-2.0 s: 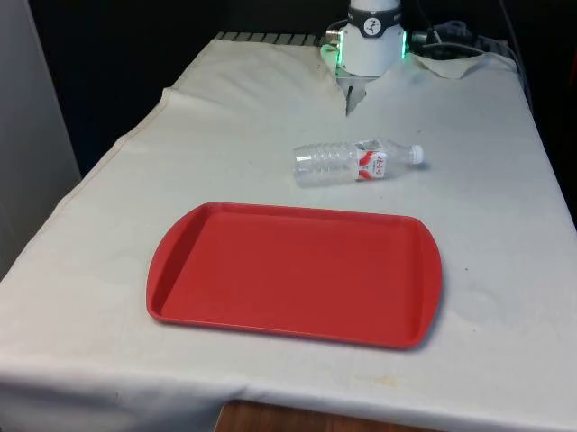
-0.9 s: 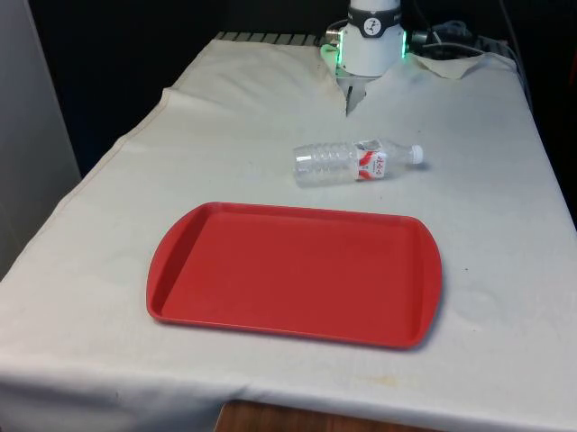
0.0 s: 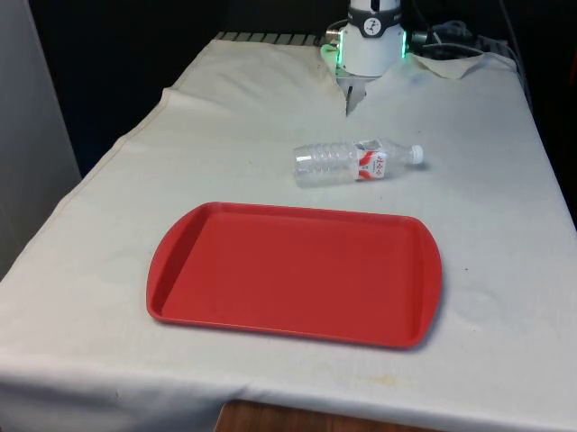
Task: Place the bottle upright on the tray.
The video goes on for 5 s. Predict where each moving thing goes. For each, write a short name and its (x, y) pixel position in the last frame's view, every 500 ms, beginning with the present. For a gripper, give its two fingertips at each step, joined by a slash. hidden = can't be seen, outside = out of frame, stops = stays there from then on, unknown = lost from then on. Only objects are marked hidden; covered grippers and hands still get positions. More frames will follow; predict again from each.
black two-finger robot gripper: (375, 10)/(435, 2) (377, 22)/(436, 13) (378, 33)/(437, 24) (380, 45)/(438, 35) (379, 58)/(435, 48) (379, 70)/(433, 60) (379, 82)/(430, 70) (380, 92)/(428, 79) (381, 98)/(426, 84) (380, 102)/(421, 85) (377, 104)/(414, 86)

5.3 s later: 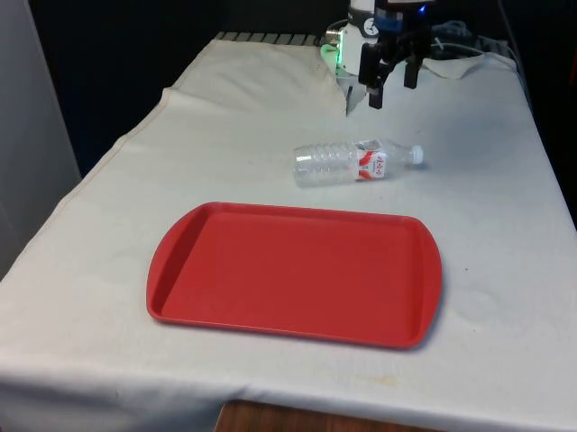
black two-finger robot gripper: (375, 106)/(410, 86) (372, 111)/(402, 88) (374, 114)/(398, 90) (377, 117)/(394, 92) (379, 120)/(390, 94) (381, 122)/(387, 95) (383, 123)/(382, 95) (385, 128)/(378, 101) (388, 135)/(376, 110) (387, 141)/(370, 115) (380, 141)/(362, 115)

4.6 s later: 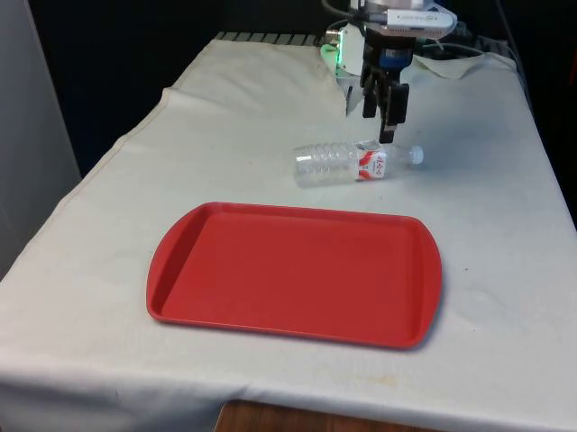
black two-finger robot gripper: (386, 141)/(369, 116) (379, 141)/(360, 115) (375, 142)/(356, 116) (370, 142)/(351, 116) (367, 143)/(348, 117) (370, 146)/(351, 119) (378, 149)/(358, 122) (375, 152)/(357, 125) (368, 157)/(353, 128) (364, 158)/(352, 130) (362, 159)/(353, 132)

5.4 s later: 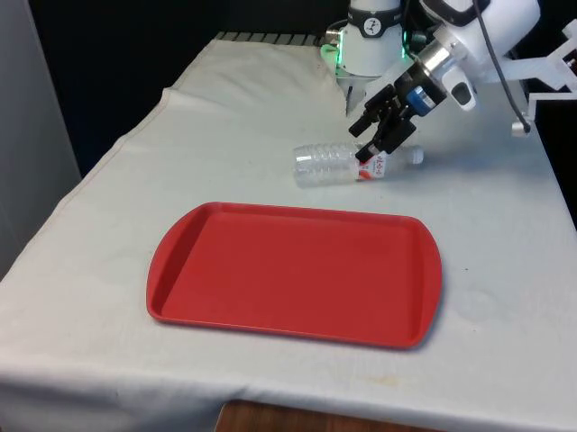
clear plastic water bottle: (354, 162) (354, 162) (354, 162) (354, 162) (354, 162) (354, 162) (353, 162) (353, 158) (353, 153) (354, 141) (356, 125)
black two-finger robot gripper: (361, 159)/(353, 134) (367, 157)/(360, 132) (372, 160)/(364, 135) (376, 165)/(367, 139) (378, 171)/(368, 144) (378, 172)/(368, 145) (374, 171)/(368, 148) (369, 164)/(367, 152) (369, 158)/(367, 149) (370, 146)/(367, 137) (372, 131)/(369, 122)

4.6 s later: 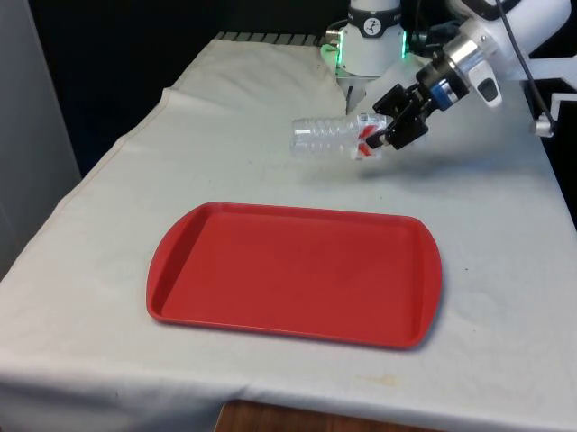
clear plastic water bottle: (354, 138) (356, 122) (358, 107) (362, 94) (365, 85) (367, 83) (368, 85) (371, 96) (373, 112) (371, 114) (369, 115)
black two-finger robot gripper: (370, 143)/(367, 134) (373, 128)/(370, 119) (376, 113)/(373, 104) (380, 100)/(375, 91) (383, 90)/(378, 81) (385, 87)/(380, 78) (386, 90)/(381, 81) (388, 100)/(383, 91) (391, 113)/(386, 104) (388, 114)/(383, 105) (385, 115)/(381, 106)

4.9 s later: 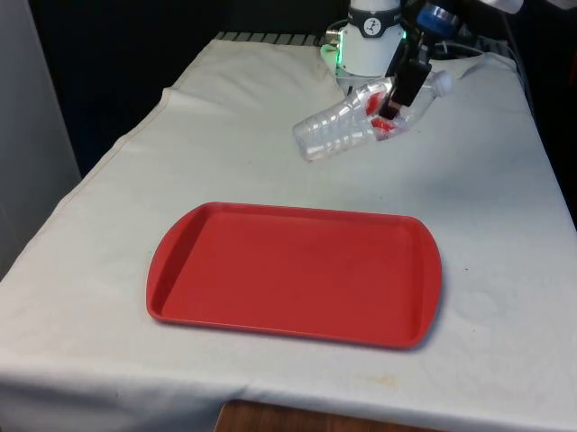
black two-finger robot gripper: (386, 115)/(381, 106) (384, 115)/(380, 106) (385, 117)/(381, 108) (383, 113)/(380, 104) (380, 107)/(377, 98) (381, 106)/(378, 98) (383, 108)/(380, 99) (379, 110)/(375, 101) (372, 113)/(368, 104) (369, 111)/(365, 102) (367, 109)/(364, 100)

